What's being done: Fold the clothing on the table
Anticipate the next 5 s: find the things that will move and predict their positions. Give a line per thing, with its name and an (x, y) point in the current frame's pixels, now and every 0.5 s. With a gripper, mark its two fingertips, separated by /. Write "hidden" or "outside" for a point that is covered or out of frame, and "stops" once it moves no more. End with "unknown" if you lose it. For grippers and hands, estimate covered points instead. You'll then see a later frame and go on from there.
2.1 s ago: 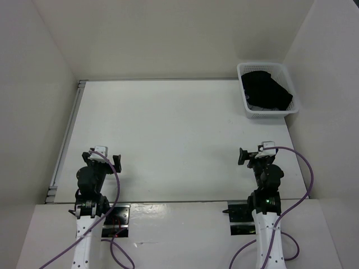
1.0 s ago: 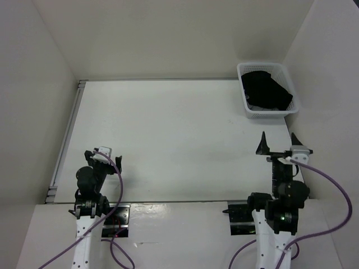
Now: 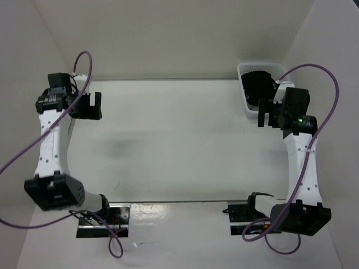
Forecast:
black skirt: (264, 91) (264, 91) (264, 91) (264, 91) (265, 89) (268, 82) (276, 63) (219, 74) (152, 127) (148, 167) (148, 167)
robot's left gripper: (80, 114)/(101, 115) (75, 123)/(97, 125) (73, 134)/(95, 134) (70, 136)/(93, 135) (69, 137)/(91, 136) (69, 137)/(91, 136) (69, 137)/(91, 136) (68, 137)/(91, 136) (68, 137)/(91, 136) (79, 134)/(100, 137) (78, 138)/(97, 137)
robot's right gripper: (261, 120)/(284, 119) (258, 115)/(277, 115) (257, 106)/(273, 107) (257, 100)/(272, 101) (252, 102)/(266, 102) (263, 91)/(263, 91) (289, 24)/(289, 24) (209, 67)/(209, 67) (200, 117)/(212, 101) (209, 135)/(220, 119) (195, 146)/(203, 131)

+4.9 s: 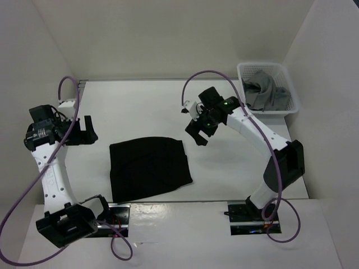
black skirt: (148, 167) (148, 167) (148, 167) (148, 167) (148, 167) (148, 167) (148, 167) (148, 167) (147, 166) (142, 148) (139, 142)
robot's left gripper: (77, 138)/(97, 137) (93, 137)/(106, 139) (106, 137)/(116, 144) (113, 144)/(118, 150) (113, 148)/(117, 153) (110, 146)/(114, 151) (110, 139)/(114, 145) (111, 141)/(115, 147) (116, 145)/(118, 148) (121, 120)/(121, 120) (122, 129)/(122, 129)
robot's right gripper: (198, 144)/(206, 129) (198, 151)/(206, 136) (230, 137)/(245, 126) (243, 139)/(260, 131) (245, 137)/(262, 131) stops

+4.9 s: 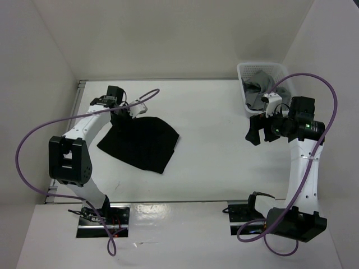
black skirt: (140, 143) (138, 139) (130, 55) (133, 120) (136, 180) (135, 167) (130, 163) (128, 162) (127, 162) (128, 162) (131, 163)
robot's left gripper: (123, 127)/(123, 127) (123, 103)/(123, 103) (127, 38)/(127, 38) (128, 130)/(128, 130) (124, 150)/(124, 150) (120, 132)/(120, 132) (107, 134)/(107, 134) (103, 135)/(103, 135) stops
robot's right gripper: (247, 137)/(264, 130) (246, 138)/(263, 131) (247, 139)/(264, 131) (245, 139)/(263, 131) (234, 139)/(248, 130) (205, 146)/(213, 135) (174, 159)/(178, 148) (165, 172)/(165, 164) (163, 181)/(163, 174) (161, 178)/(160, 173) (159, 176)/(159, 174)

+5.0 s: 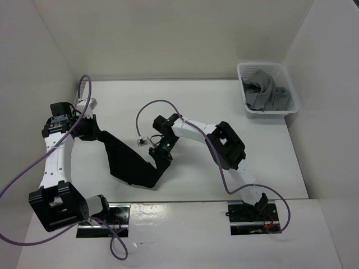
black skirt: (131, 163) (131, 163) (141, 142) (153, 130) (157, 121) (161, 131) (162, 149) (162, 152) (161, 146) (166, 141) (168, 138)
robot's left gripper: (103, 135)/(103, 135) (104, 136)/(104, 136) (104, 131)/(104, 131) (112, 129)/(112, 129) (115, 118)/(115, 118) (116, 124)/(116, 124) (123, 143)/(123, 143) (126, 137)/(126, 137) (126, 126)/(127, 126) (127, 119)/(130, 121) (116, 111)/(131, 118)
robot's right gripper: (159, 176)/(159, 174) (161, 171)/(161, 171) (176, 131)/(176, 131) (187, 114)/(187, 114) (196, 94)/(196, 94) (200, 108)/(200, 108) (200, 128)/(200, 128) (198, 133)/(198, 133) (196, 119)/(196, 119) (195, 110)/(195, 110) (190, 94)/(204, 85)

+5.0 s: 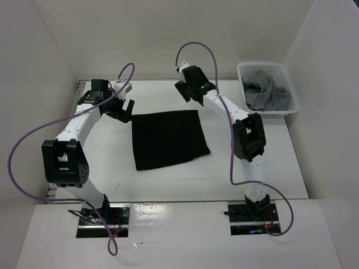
black skirt: (168, 138) (168, 138) (168, 138) (168, 138) (168, 138) (168, 138) (168, 138) (170, 140) (175, 145) (178, 145) (180, 146)
robot's left gripper: (116, 111)/(131, 118) (95, 115)/(114, 120) (94, 132)/(113, 136) (93, 133)/(112, 136) (90, 133)/(109, 136) stops
robot's right gripper: (190, 94)/(204, 85) (201, 128)/(213, 115) (200, 160)/(207, 147) (190, 161)/(195, 150) (175, 172)/(178, 162) (164, 168)/(167, 157) (159, 175)/(162, 164) (163, 177)/(165, 166) (196, 183)/(196, 169) (211, 165)/(214, 148) (183, 132)/(194, 118)

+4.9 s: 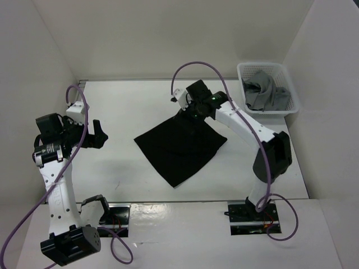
black skirt: (180, 146) (180, 146) (180, 146) (179, 145) (175, 139) (165, 146) (156, 152) (150, 157) stops
robot's left gripper: (88, 133)/(107, 136) (88, 133)/(107, 136) (87, 133)/(106, 136) (87, 134)/(106, 136) (87, 134)/(106, 136) (86, 134)/(105, 136) (86, 134)/(105, 136) (86, 134)/(105, 135) (81, 134)/(101, 135) (77, 135)/(97, 135) (77, 135)/(97, 135)
robot's right gripper: (186, 131)/(197, 117) (177, 132)/(189, 121) (181, 132)/(194, 123) (183, 137)/(196, 129) (172, 124)/(184, 114) (143, 145)/(148, 131) (139, 132)/(144, 116) (188, 132)/(198, 120) (170, 160)/(176, 145) (160, 169)/(166, 153) (165, 169)/(172, 153)

